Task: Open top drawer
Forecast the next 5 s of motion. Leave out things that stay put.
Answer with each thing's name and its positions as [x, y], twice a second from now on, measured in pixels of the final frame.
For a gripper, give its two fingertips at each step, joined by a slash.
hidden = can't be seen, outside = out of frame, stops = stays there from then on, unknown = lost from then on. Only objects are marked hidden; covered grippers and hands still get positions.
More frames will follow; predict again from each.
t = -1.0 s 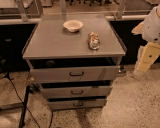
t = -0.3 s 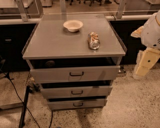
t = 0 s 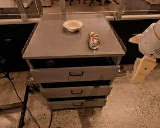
robot gripper: [129, 41]/[134, 83] [122, 50]/[124, 89] [112, 59]/[114, 93] [111, 61]/[112, 94] [108, 63]/[109, 94] [105, 63]/[106, 94] [103, 63]/[103, 92] [100, 63]/[101, 92] [98, 64]/[99, 91] [97, 63]/[98, 90] [97, 62]/[98, 87]

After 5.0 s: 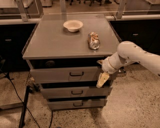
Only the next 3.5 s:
grey top drawer: [76, 71] [76, 71] [76, 71] [76, 72] [76, 72] [76, 74] [76, 75] [76, 78]
dark soda can: [50, 65] [50, 65] [50, 65] [50, 66] [50, 67] [50, 68] [50, 70] [49, 73]
robot gripper: [97, 62]/[98, 87] [96, 63]/[97, 88] [96, 63]/[98, 89] [96, 64]/[99, 89] [98, 65]/[103, 89] [100, 68]/[110, 90] [102, 70]/[116, 90] [101, 73]/[119, 92]

